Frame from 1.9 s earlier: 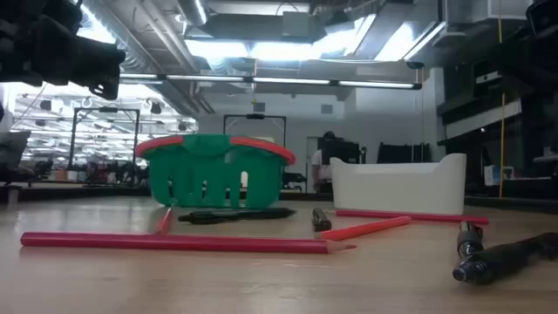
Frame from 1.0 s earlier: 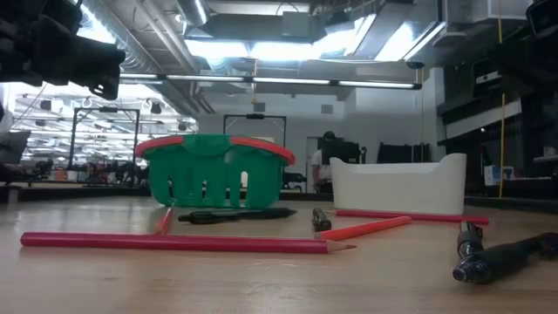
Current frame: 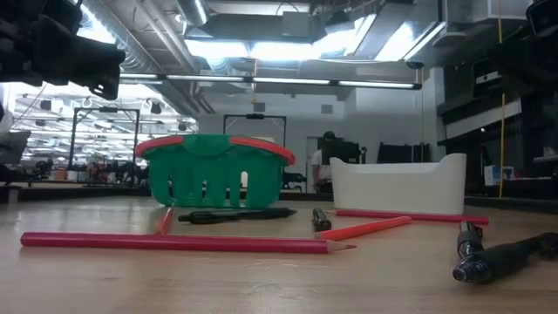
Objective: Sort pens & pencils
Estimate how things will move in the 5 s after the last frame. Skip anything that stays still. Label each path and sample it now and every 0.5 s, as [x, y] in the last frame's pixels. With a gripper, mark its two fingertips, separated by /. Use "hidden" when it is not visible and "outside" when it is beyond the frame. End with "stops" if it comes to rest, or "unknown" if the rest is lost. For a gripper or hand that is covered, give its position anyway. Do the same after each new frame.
robot's left gripper: [123, 56]/[116, 51] [123, 55]/[116, 52] [123, 52]/[116, 48] [130, 28]/[123, 22] [150, 21]/[145, 13] [150, 45]/[148, 38] [147, 62]/[146, 56] [145, 68]/[144, 63] [143, 70]/[142, 66] stops
robot's right gripper: [493, 50]/[489, 52] [495, 49]/[491, 51] [494, 44]/[491, 46] [486, 11]/[483, 14] outside [479, 116]/[478, 119] [479, 162]/[478, 164] [436, 153]/[435, 156] [415, 155]/[414, 163] [431, 178]/[431, 183] [441, 202]/[439, 206]

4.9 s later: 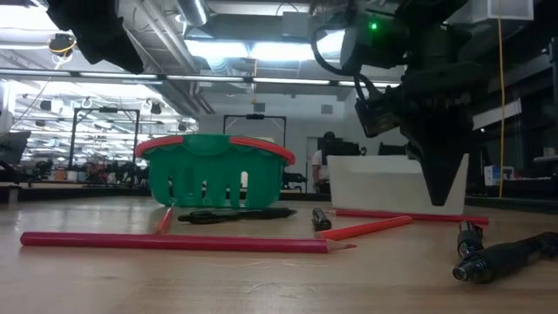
robot's right gripper: [441, 202]/[440, 206] [421, 179]/[420, 184] [434, 182]/[433, 185] [426, 185]/[424, 186] [419, 184]/[417, 185] [429, 203]/[427, 202] [414, 202]/[413, 201] [408, 201]/[407, 200] [416, 202]/[415, 203] [422, 203]/[421, 203] [420, 207]/[419, 207]

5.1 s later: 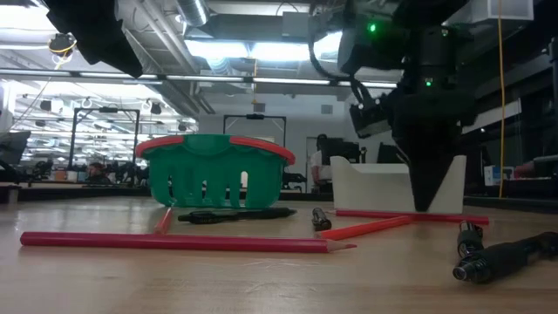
robot's right gripper: [424, 214]/[423, 214] [429, 223]/[427, 223] [445, 223]/[444, 222] [444, 208]/[443, 207] [468, 183]/[466, 180] [474, 197]/[470, 192] [453, 199]/[450, 195] [455, 208]/[451, 203] [449, 207]/[446, 202] [442, 206]/[440, 201] [440, 210]/[437, 205]

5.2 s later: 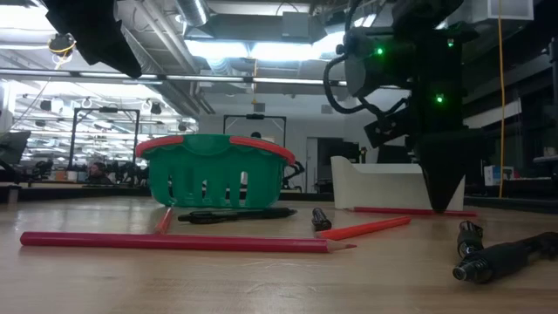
robot's right gripper: [440, 213]/[437, 209] [441, 223]/[438, 219] [443, 218]/[441, 214] [453, 213]/[450, 209] [441, 213]/[438, 209] [427, 213]/[426, 209] [426, 215]/[424, 212] [424, 217]/[423, 214] [427, 221]/[425, 219] [434, 224]/[432, 222] [432, 223]/[432, 222]

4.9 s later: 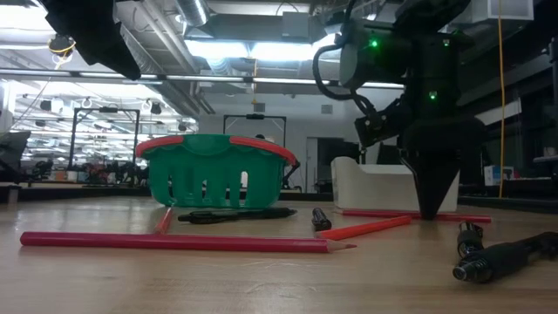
red pencil: [413, 215] [414, 215] [414, 215] [409, 214] [400, 211] stops
robot's left gripper: [139, 78]/[138, 74] [139, 78]/[138, 74] [139, 78]/[138, 74] [136, 84]/[135, 82] [129, 92]/[128, 89] stops
robot's right gripper: [433, 223]/[432, 222] [431, 223]/[431, 222] [430, 223]/[430, 222] [425, 220]/[425, 220] [415, 209]/[415, 208] [416, 207]/[415, 206] [425, 219]/[423, 215] [425, 220]/[425, 217] [418, 199]/[416, 195] [414, 198]/[411, 194] [407, 199]/[405, 195]

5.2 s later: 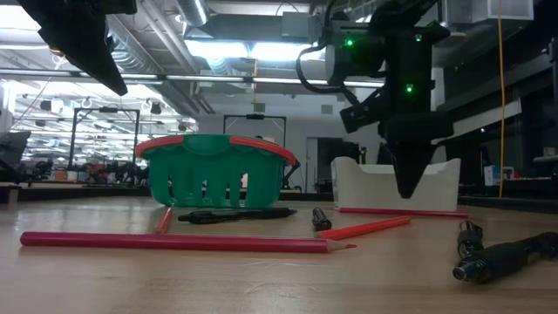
red pencil: [401, 212] [401, 212] [401, 212] [402, 212] [403, 213] [403, 214] [399, 215] [396, 215] [391, 211] [385, 204] [379, 198]
robot's right gripper: [406, 198]/[403, 194] [421, 217]/[418, 212] [420, 218]/[417, 213] [420, 220]/[417, 217] [421, 220]/[419, 219] [427, 223]/[425, 223] [427, 223]/[426, 223] [425, 223]/[424, 223] [422, 223]/[422, 223] [420, 219]/[420, 219] [411, 209]/[411, 209]

